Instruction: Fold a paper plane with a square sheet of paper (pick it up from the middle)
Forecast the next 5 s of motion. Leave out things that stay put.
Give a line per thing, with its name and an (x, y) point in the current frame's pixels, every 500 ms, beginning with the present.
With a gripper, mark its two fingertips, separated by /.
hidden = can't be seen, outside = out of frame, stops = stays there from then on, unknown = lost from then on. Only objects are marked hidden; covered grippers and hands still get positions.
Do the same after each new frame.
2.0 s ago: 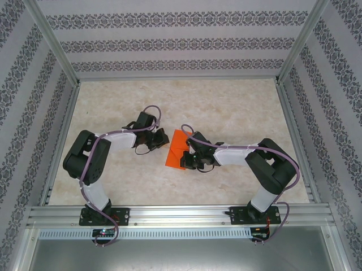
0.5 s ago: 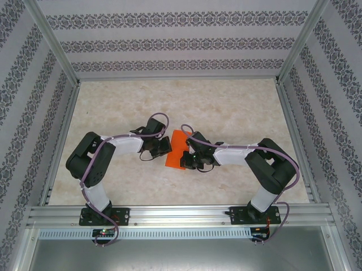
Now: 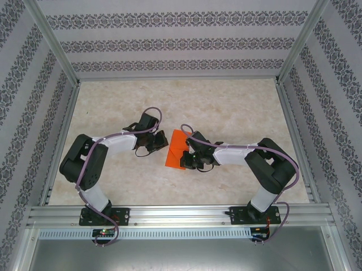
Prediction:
robot's left gripper: (166, 145)/(166, 145) (175, 149)/(176, 149) (174, 150)/(175, 150) (174, 150)/(175, 150) (174, 150)/(174, 150) (174, 150)/(174, 150) (177, 135)/(178, 134) (176, 143)/(176, 143) (174, 147)/(175, 147) stops
robot's right gripper: (181, 166)/(181, 166) (181, 166)/(181, 166) (175, 160)/(176, 160) (175, 163)/(176, 163) (180, 168)/(181, 168) (186, 171)/(188, 172) (192, 149)/(199, 153) (184, 153)/(190, 156) (181, 152)/(188, 156) (181, 152)/(188, 156) (179, 151)/(184, 154)

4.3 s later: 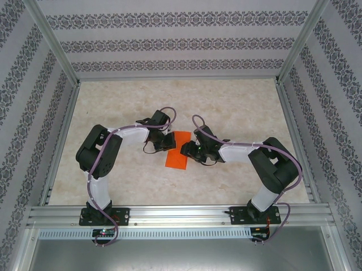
orange folded paper: (178, 150) (178, 149) (178, 149) (178, 149) (184, 142) (204, 124) (206, 142) (193, 149) (186, 152) stops
robot's left gripper: (174, 148)/(174, 148) (174, 149)/(174, 149) (174, 148)/(175, 148) (172, 141)/(174, 140) (158, 129)/(160, 129) (142, 134)/(148, 132) (123, 136)/(132, 131) (117, 137)/(127, 131) (132, 139)/(141, 135) (166, 145)/(172, 143) (171, 146)/(175, 144)
robot's right gripper: (182, 153)/(188, 156) (180, 152)/(185, 155) (180, 153)/(184, 155) (180, 154)/(182, 155) (183, 149)/(183, 149) (207, 130)/(207, 130) (207, 144)/(207, 144) (185, 157)/(188, 156) (177, 146)/(186, 147) (191, 143)/(198, 148) (186, 144)/(193, 147)

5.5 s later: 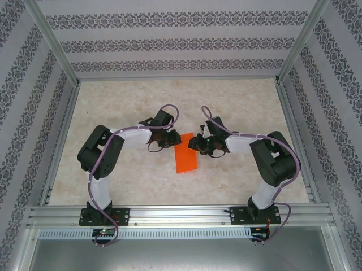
robot's left gripper: (176, 144)/(179, 143) (178, 144)/(182, 142) (180, 145)/(188, 146) (182, 167)/(190, 174) (185, 170)/(192, 178) (186, 168)/(190, 172) (187, 167)/(188, 168) (188, 166)/(189, 166) (188, 165)/(188, 165) (187, 165)/(188, 165) (184, 161)/(184, 161)
robot's right gripper: (188, 147)/(191, 149) (190, 150)/(192, 152) (191, 150)/(192, 151) (191, 151)/(192, 151) (190, 151)/(191, 152) (190, 151)/(191, 152) (191, 151)/(192, 152) (196, 142)/(200, 144) (186, 139)/(188, 140) (188, 145)/(189, 146) (190, 147)/(191, 147)

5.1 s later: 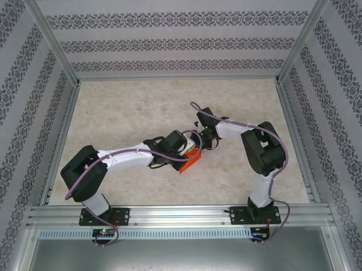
robot's right gripper: (190, 147)/(192, 147) (190, 146)/(191, 147) (190, 142)/(192, 143) (193, 146)/(194, 146) (193, 146)/(194, 146) (193, 146)/(194, 146) (192, 146)/(194, 146) (192, 146)/(194, 146) (192, 146)/(194, 146) (191, 146)/(194, 146) (198, 145)/(199, 145)

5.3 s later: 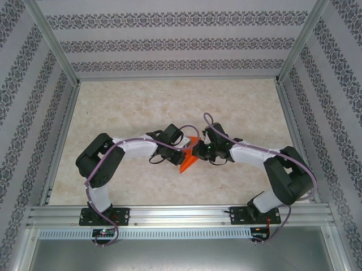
robot's right gripper: (192, 154)/(193, 155) (190, 154)/(191, 154) (194, 158)/(195, 159) (194, 156)/(195, 157) (196, 156)/(197, 156) (195, 152)/(196, 152) (188, 160)/(189, 161) (189, 158)/(189, 158) (187, 164)/(187, 164) (186, 164)/(186, 165) (183, 167)/(184, 167)

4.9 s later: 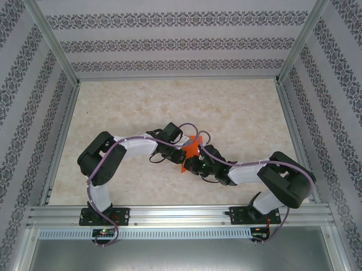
robot's right gripper: (183, 165)/(184, 166) (184, 169)/(184, 169) (181, 170)/(182, 171) (180, 170)/(181, 171) (181, 172)/(182, 172) (192, 157)/(193, 158) (191, 159)/(191, 160) (196, 152)/(197, 152) (197, 155)/(198, 156) (198, 153)/(199, 153) (194, 145)/(195, 146)

